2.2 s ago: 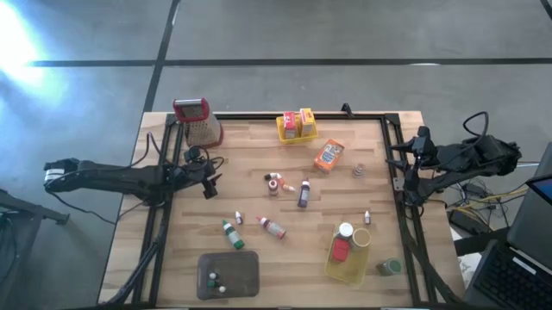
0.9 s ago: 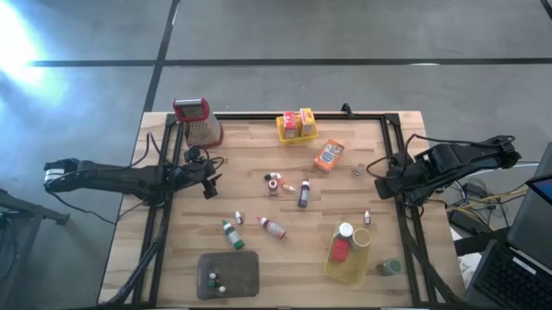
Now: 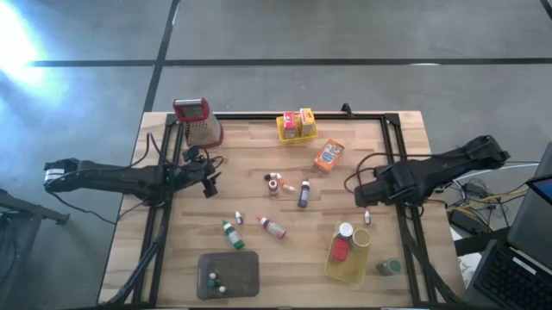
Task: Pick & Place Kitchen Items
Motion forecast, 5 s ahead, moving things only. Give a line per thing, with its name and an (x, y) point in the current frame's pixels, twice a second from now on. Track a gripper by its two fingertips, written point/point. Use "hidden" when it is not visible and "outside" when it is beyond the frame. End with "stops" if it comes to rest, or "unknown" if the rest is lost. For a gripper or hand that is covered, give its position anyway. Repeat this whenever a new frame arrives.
small dark bottle with white cap: (367, 218) (367, 218) (367, 218) (367, 217) (364, 215) (362, 212) hidden hidden (304, 184) (288, 196) (270, 206)
robot's right gripper: (374, 202)/(386, 201) (369, 209)/(379, 210) (362, 213)/(373, 213) (361, 214)/(370, 214) (361, 216)/(369, 216) (361, 214)/(363, 214) (342, 196)/(344, 196) (316, 181)/(318, 179) (304, 185)/(305, 183) (288, 195)/(288, 192) (267, 207)/(267, 204)

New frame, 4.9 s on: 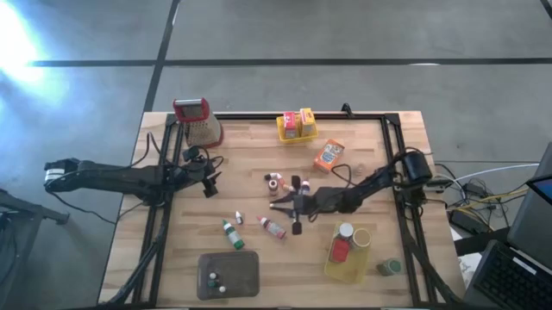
small dark bottle with white cap: (272, 206) (265, 205) (264, 201) (261, 203) stops
robot's right gripper: (269, 206)/(269, 203) (261, 207)/(261, 204) (261, 199)/(262, 196) (258, 204)/(258, 201) (256, 205)/(257, 202) (256, 206)/(257, 201) (254, 200)/(256, 191) (296, 182)/(297, 174) (335, 173)/(336, 171) (356, 170)/(357, 168) (370, 166)/(371, 161)

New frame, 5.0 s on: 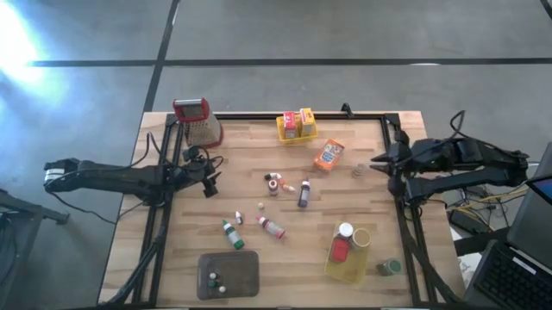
robot's left gripper: (215, 161)/(221, 171) (215, 160)/(219, 170) (216, 162)/(224, 169) (224, 166)/(230, 172) (241, 170)/(243, 181) (260, 186)/(258, 199) (259, 196)/(257, 208) (259, 200)/(257, 211) (260, 196)/(258, 207) (263, 199)/(261, 210) (263, 200)/(261, 210)
robot's right gripper: (370, 166)/(371, 161) (390, 164)/(391, 156) (395, 163)/(396, 153) stops

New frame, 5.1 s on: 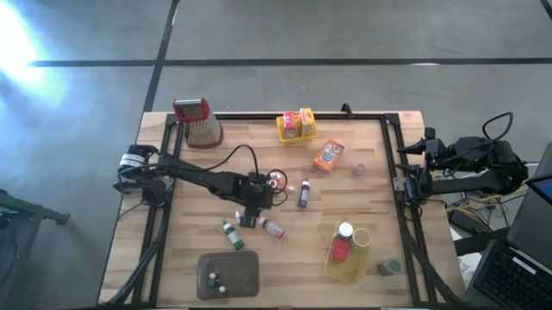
small dark bottle with white cap: hidden hidden hidden hidden (238, 238) (242, 259) (241, 270) hidden hidden hidden hidden
robot's left gripper: (263, 201)/(261, 209) (262, 203)/(262, 207) (261, 202)/(261, 206) (254, 207)/(253, 211) (241, 239)/(238, 243) (249, 258)/(245, 261) (240, 270)/(237, 274) (226, 274)/(223, 277) (223, 271)/(220, 275) (226, 275)/(223, 278) (226, 277)/(223, 280)

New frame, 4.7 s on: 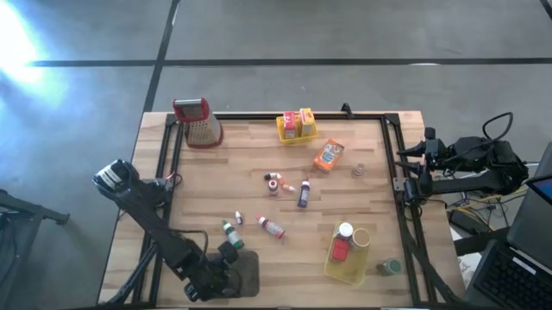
robot's left gripper: (226, 276)/(223, 280) (226, 277)/(223, 280) (226, 277)/(223, 281) (226, 277)/(223, 281) (226, 276)/(222, 281) (225, 274)/(221, 279) (238, 256)/(236, 262) (254, 223)/(254, 228) (266, 179)/(267, 184) (269, 160)/(272, 168) (249, 181)/(251, 191)

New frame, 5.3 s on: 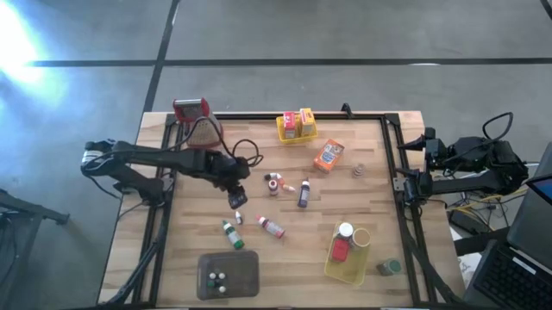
small blue bottle with white cap: (239, 218) (239, 218) (239, 218) (239, 218) (239, 218) (239, 219) hidden (235, 164) (240, 164) (242, 163) (244, 162)
robot's left gripper: (239, 184)/(243, 193) (230, 189)/(239, 193) (234, 202)/(243, 203) (235, 213)/(245, 215) (239, 215)/(243, 216) (239, 215)/(242, 216) (246, 175)/(249, 177) (236, 163)/(238, 164) (237, 159)/(239, 161) (239, 161)/(241, 162) (242, 162)/(245, 164)

